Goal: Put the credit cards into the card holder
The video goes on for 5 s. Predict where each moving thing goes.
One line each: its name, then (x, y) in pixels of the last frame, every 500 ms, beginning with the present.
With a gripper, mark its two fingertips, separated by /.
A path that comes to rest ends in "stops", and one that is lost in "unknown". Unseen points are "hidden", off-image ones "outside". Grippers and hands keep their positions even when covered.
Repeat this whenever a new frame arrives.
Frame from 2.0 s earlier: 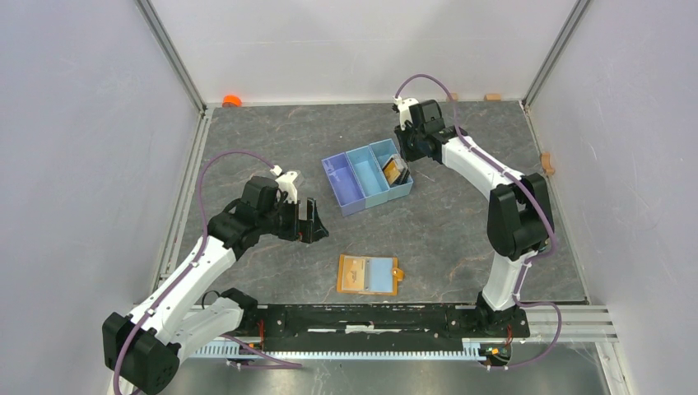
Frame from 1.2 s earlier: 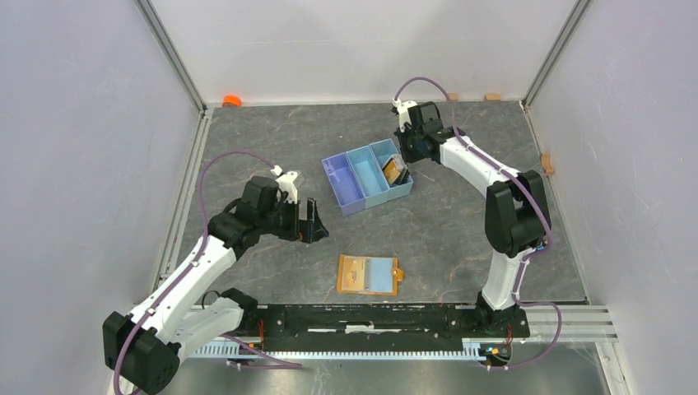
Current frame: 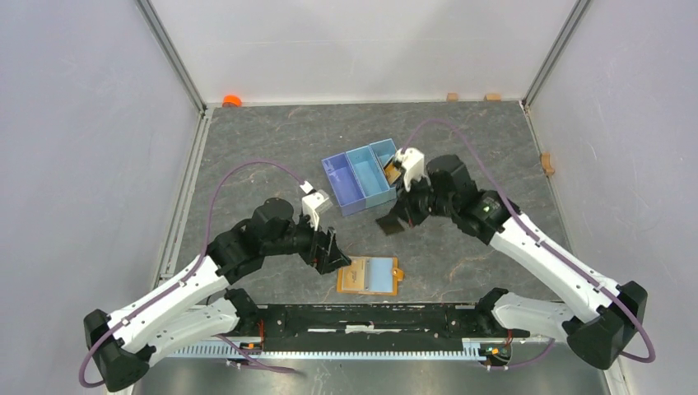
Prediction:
black credit card: (389, 224) (374, 291) (367, 297) (357, 293) (359, 280) (360, 281) (361, 281) (362, 282) (363, 281) stops
robot's left gripper: (334, 244)/(350, 260) (353, 274)/(361, 293) (367, 299)/(367, 299) (355, 296)/(355, 296) (360, 278)/(360, 278) (359, 279)/(359, 279) (360, 282)/(360, 282) (362, 280)/(362, 280) stops
robot's right gripper: (391, 211)/(391, 211) (372, 276)/(372, 276) (365, 283)/(365, 283) (382, 268)/(401, 252) (390, 268)/(406, 259) (395, 272)/(403, 268) (401, 269)/(402, 269) stops

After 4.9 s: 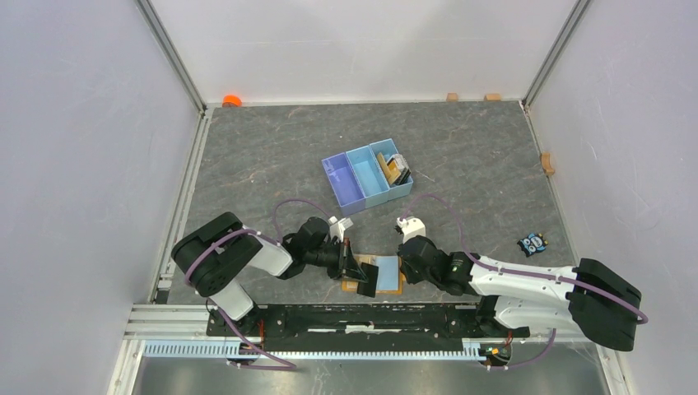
black credit card: (368, 279) (369, 276) (370, 275) (371, 274) (371, 273) (372, 272) (373, 272) (377, 272) (380, 273) stops
robot's left gripper: (367, 279)/(367, 279) (368, 275)/(368, 275) (370, 273)/(370, 273) (371, 272)/(371, 272) (372, 270)/(372, 270) (372, 271)/(373, 271) (362, 264)/(369, 264) (361, 270)/(369, 270) (373, 275)/(380, 276) (376, 274)/(383, 275) (383, 274)/(390, 275)

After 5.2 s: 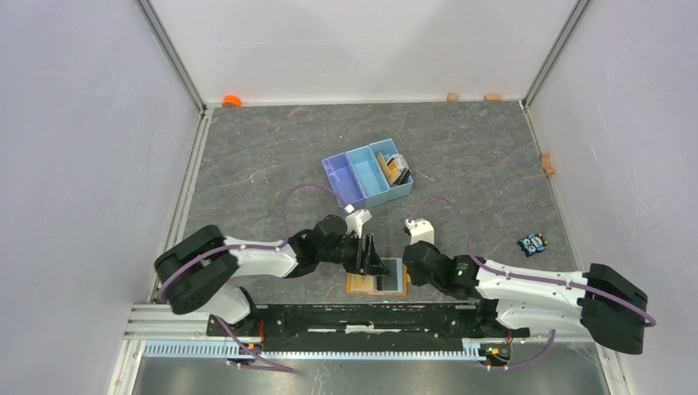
robot's left gripper: (379, 270)/(389, 272) (350, 267)/(362, 269) (362, 273)/(374, 276) (377, 275)/(387, 276) (382, 275)/(392, 276) (387, 279)/(398, 281) (372, 268)/(388, 272) (348, 280)/(361, 282) (352, 279)/(362, 281) (356, 281)/(357, 281) (356, 281)/(356, 281)
robot's right gripper: (408, 269)/(411, 268) (401, 272)/(410, 269) (412, 273)/(416, 272) (414, 272)/(414, 272) (413, 271)/(413, 271) (413, 271)/(413, 271) (411, 270)/(421, 268) (399, 276)/(406, 274) (400, 278)/(406, 277) (394, 279)/(398, 278) (394, 280)/(399, 279)

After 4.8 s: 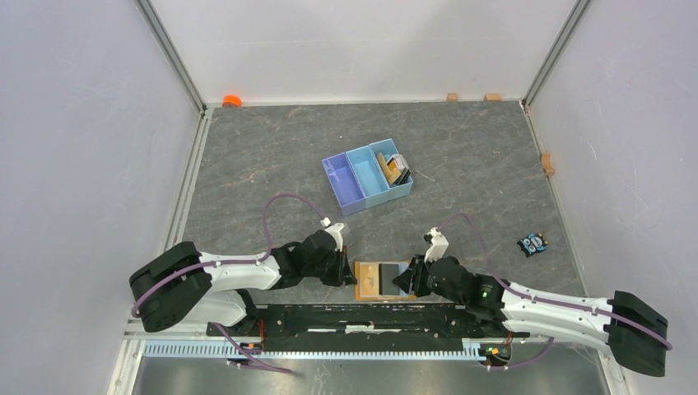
black credit card: (390, 278) (390, 278) (386, 277) (386, 276) (377, 279) stops
robot's left gripper: (356, 281)/(356, 281) (356, 281)/(356, 281) (356, 281)/(356, 281) (356, 281)/(356, 281) (357, 280)/(357, 280) (332, 263)/(353, 265) (317, 219)/(341, 217) (311, 192)/(334, 186) (323, 190)/(335, 187) (327, 186)/(331, 185) (328, 186)/(332, 185)
robot's right gripper: (393, 280)/(398, 279) (392, 281)/(397, 281) (387, 276)/(392, 275) (383, 273)/(388, 272) (377, 277)/(382, 275) (375, 247)/(398, 238) (400, 188)/(430, 179) (400, 171)/(425, 162) (391, 169)/(413, 159) (395, 168)/(416, 159) (399, 165)/(414, 159)

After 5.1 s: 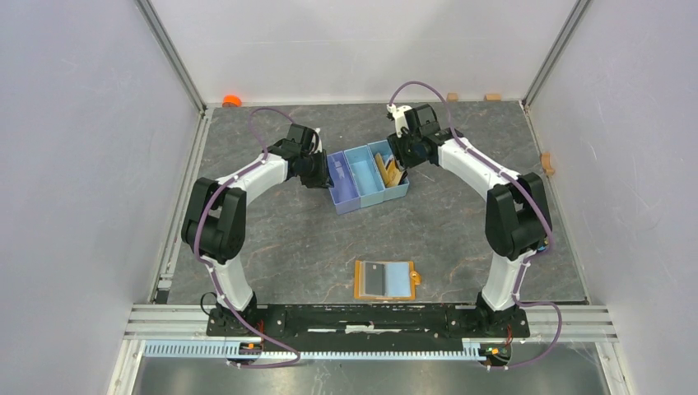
gold credit card: (393, 171) (394, 171) (395, 170) (399, 167) (391, 213) (381, 254) (375, 273) (368, 269) (370, 264) (384, 270) (392, 272)
robot's left gripper: (328, 186)/(331, 185) (328, 185)/(331, 185) (327, 185)/(331, 185) (322, 186)/(331, 185) (300, 170)/(325, 169) (347, 248)/(359, 262) (363, 285)/(364, 290) (366, 285)/(366, 285) (372, 278)/(372, 278) (353, 279)/(367, 284) (346, 283)/(363, 287)
robot's right gripper: (400, 164)/(411, 159) (402, 162)/(406, 160) (401, 169)/(402, 169) (407, 160)/(407, 160) (401, 189)/(401, 189) (390, 249)/(390, 249) (382, 271)/(382, 271) (378, 274)/(383, 259) (378, 262)/(378, 260) (387, 267)/(387, 267) (396, 269)/(396, 269)

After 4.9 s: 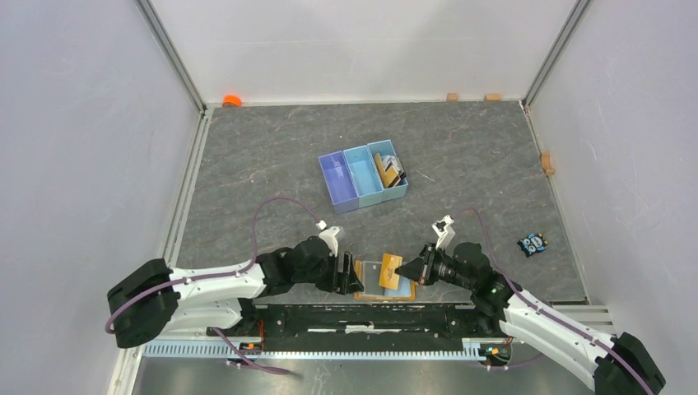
gold credit card: (390, 272) (395, 274) (394, 277) (391, 281) (386, 282) (382, 282) (382, 281) (383, 280) (382, 280) (374, 280) (373, 280)
robot's left gripper: (345, 283)/(362, 287) (350, 280)/(366, 283) (355, 278)/(362, 279) (356, 277)/(360, 278) (357, 278)/(359, 278) (358, 278)/(358, 278) (360, 277)/(360, 277) (360, 277)/(360, 277) (360, 277)/(360, 277) (360, 277)/(360, 277) (336, 256)/(360, 262)
robot's right gripper: (396, 271)/(396, 271) (400, 272)/(400, 272) (400, 276)/(400, 276) (397, 281)/(397, 281) (393, 280)/(393, 280) (387, 279)/(388, 279) (386, 276)/(392, 276) (392, 275)/(401, 275) (385, 281)/(391, 280) (373, 279)/(381, 277) (373, 220)/(399, 209)

